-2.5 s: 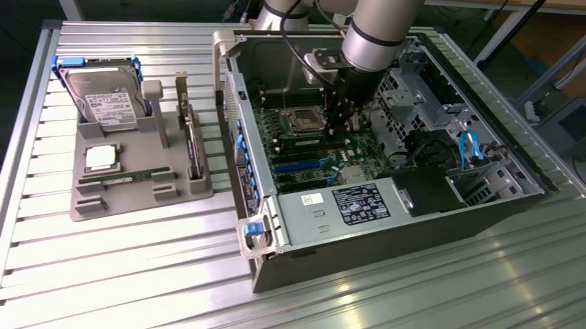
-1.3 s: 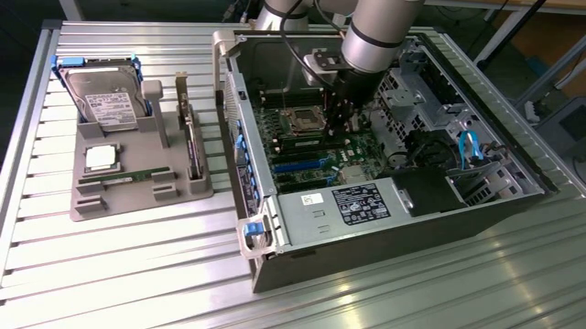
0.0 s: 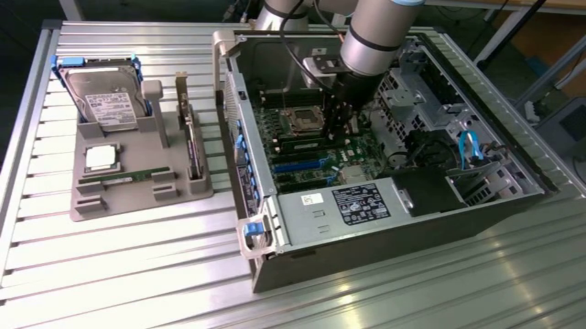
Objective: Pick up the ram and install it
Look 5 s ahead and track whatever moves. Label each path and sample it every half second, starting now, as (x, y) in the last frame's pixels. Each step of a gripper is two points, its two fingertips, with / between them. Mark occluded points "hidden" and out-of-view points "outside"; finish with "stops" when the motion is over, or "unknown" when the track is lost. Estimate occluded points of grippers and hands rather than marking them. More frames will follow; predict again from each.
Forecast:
gripper: (310, 144)/(312, 149) (310, 143)/(312, 150) (311, 141)/(313, 148) (313, 135)/(315, 142) (317, 125)/(319, 132) (319, 118)/(322, 124) (322, 111)/(325, 118) (325, 102)/(328, 109) stops

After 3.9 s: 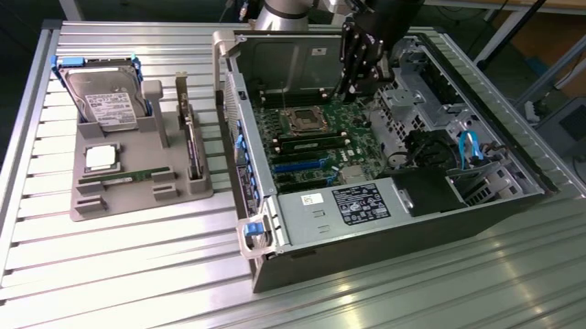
gripper: (326, 101)/(329, 108) (326, 101)/(329, 108) (326, 101)/(329, 108) (327, 104)/(327, 104) (333, 104)/(333, 104) (345, 103)/(345, 103) (347, 103)/(348, 103) (346, 107)/(346, 107) (344, 111)/(344, 111) (342, 115)/(342, 115) (341, 118)/(341, 118)

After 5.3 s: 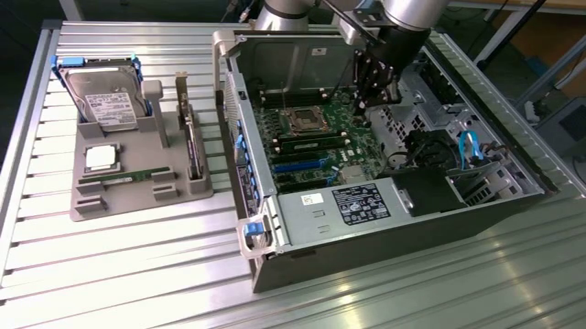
gripper: (340, 120)/(340, 120) (339, 122)/(339, 122) (338, 125)/(338, 125) (337, 127)/(337, 127) (336, 129)/(336, 129) (334, 133)/(334, 133) (333, 135)/(333, 135) (332, 138)/(332, 138) stops

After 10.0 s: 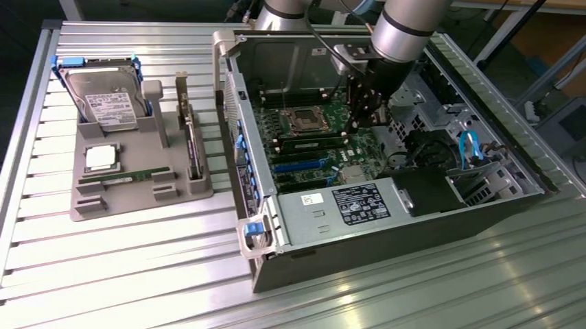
gripper: (334, 138)/(334, 138) (329, 138)/(329, 138) (321, 139)/(321, 139) (313, 140)/(313, 140) (306, 141)/(306, 141) (297, 142)/(297, 142) (290, 142)/(290, 142) (283, 143)/(283, 143) stops

